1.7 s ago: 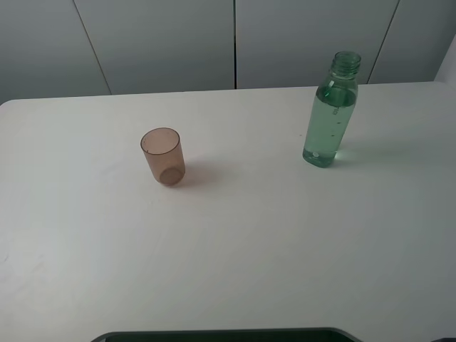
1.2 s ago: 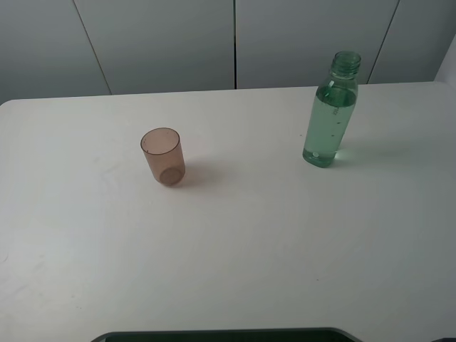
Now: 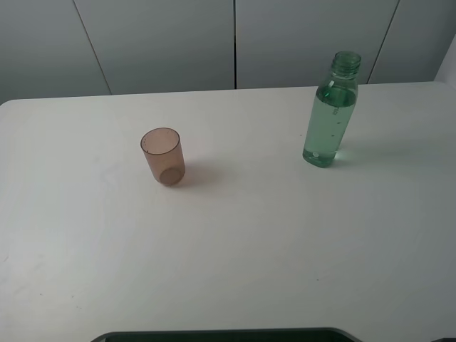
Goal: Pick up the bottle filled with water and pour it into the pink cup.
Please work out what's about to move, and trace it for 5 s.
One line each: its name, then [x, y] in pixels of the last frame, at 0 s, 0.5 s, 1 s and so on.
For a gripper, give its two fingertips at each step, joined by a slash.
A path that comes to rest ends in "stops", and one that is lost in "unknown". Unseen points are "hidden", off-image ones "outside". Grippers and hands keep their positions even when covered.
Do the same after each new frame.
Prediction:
black robot gripper: outside outside outside outside [438, 99]/[455, 88] [416, 108]/[455, 98] [384, 127]/[442, 116] [358, 146]/[418, 134] [341, 139]/[399, 126] [326, 133]/[381, 121] [315, 126]/[367, 115]

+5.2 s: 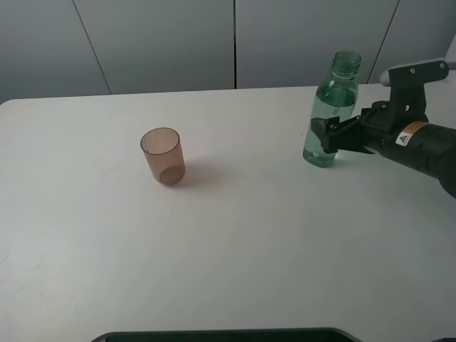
black robot gripper: [312, 123]/[363, 112] [307, 115]/[359, 104] [302, 107]/[354, 96] [300, 111]/[352, 100] [299, 106]/[350, 95] [300, 99]/[349, 89] [306, 98]/[343, 91] stops

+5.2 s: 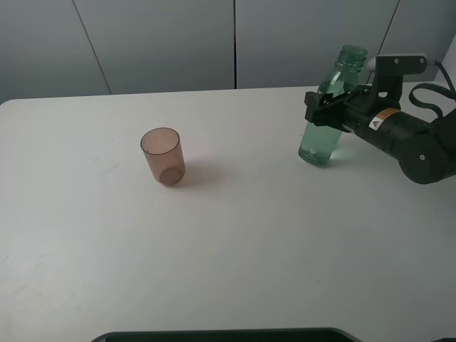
green transparent water bottle: [331, 107] [331, 107] [329, 105] [327, 101] [301, 103] [271, 93] [255, 104] [245, 98] [235, 95] [233, 88] [233, 80]
black robot gripper: [306, 96]/[342, 90] [306, 96]/[342, 90] [303, 98]/[339, 88] [298, 100]/[334, 85] [271, 109]/[303, 88] [241, 104]/[271, 80] [228, 117]/[252, 89] [220, 112]/[242, 83] [211, 109]/[232, 79] [212, 108]/[228, 73] [215, 105]/[228, 65]

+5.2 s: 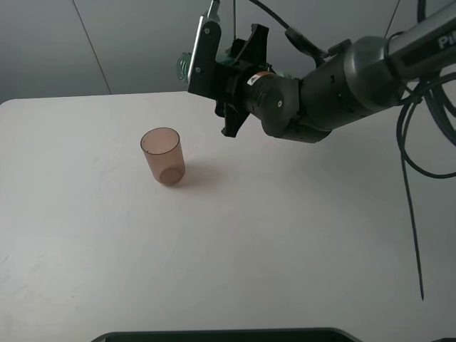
green transparent water bottle: [234, 76] [231, 81] [230, 85] [229, 85] [223, 88] [217, 91] stops
black robot gripper: [217, 103]/[228, 62] [214, 109]/[223, 65] [212, 114]/[219, 68] [211, 115]/[216, 69] [207, 117]/[209, 71] [203, 119]/[201, 74] [204, 120]/[199, 75] [204, 120]/[198, 75] [205, 120]/[198, 75] stops

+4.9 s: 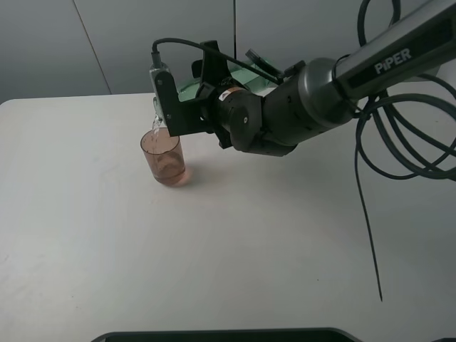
green transparent water bottle: [217, 90] [225, 88] [225, 87] [225, 86] [225, 85] [225, 85] [223, 84] [224, 63] [260, 45] [277, 30] [293, 35]
black robot gripper: [206, 118]/[198, 74] [213, 116]/[206, 72] [214, 116]/[205, 72] [215, 116]/[204, 73] [216, 115]/[204, 72] [214, 115]/[205, 71] [209, 114]/[210, 69] [202, 92]/[223, 52] [231, 59]/[260, 30] [245, 33]/[277, 12] [264, 29]/[300, 17]

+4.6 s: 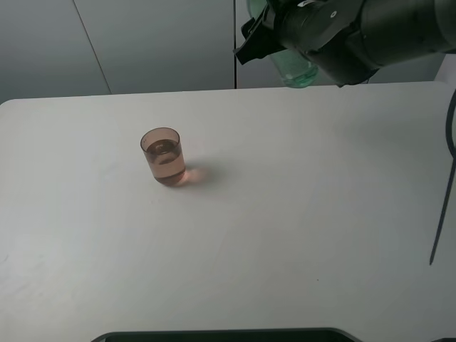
green transparent water bottle: [274, 28] [298, 37] [365, 33] [385, 51] [405, 68] [396, 99] [390, 114] [393, 114] [395, 117] stops
black robot gripper: [242, 31]/[274, 9] [269, 29]/[307, 20] [336, 23]/[372, 18] [354, 43]/[390, 39] [372, 63]/[408, 60] [366, 91]/[401, 88] [362, 103]/[397, 100] [357, 101]/[407, 99] [371, 69]/[427, 67] [407, 44]/[441, 41] [443, 19]/[455, 16]

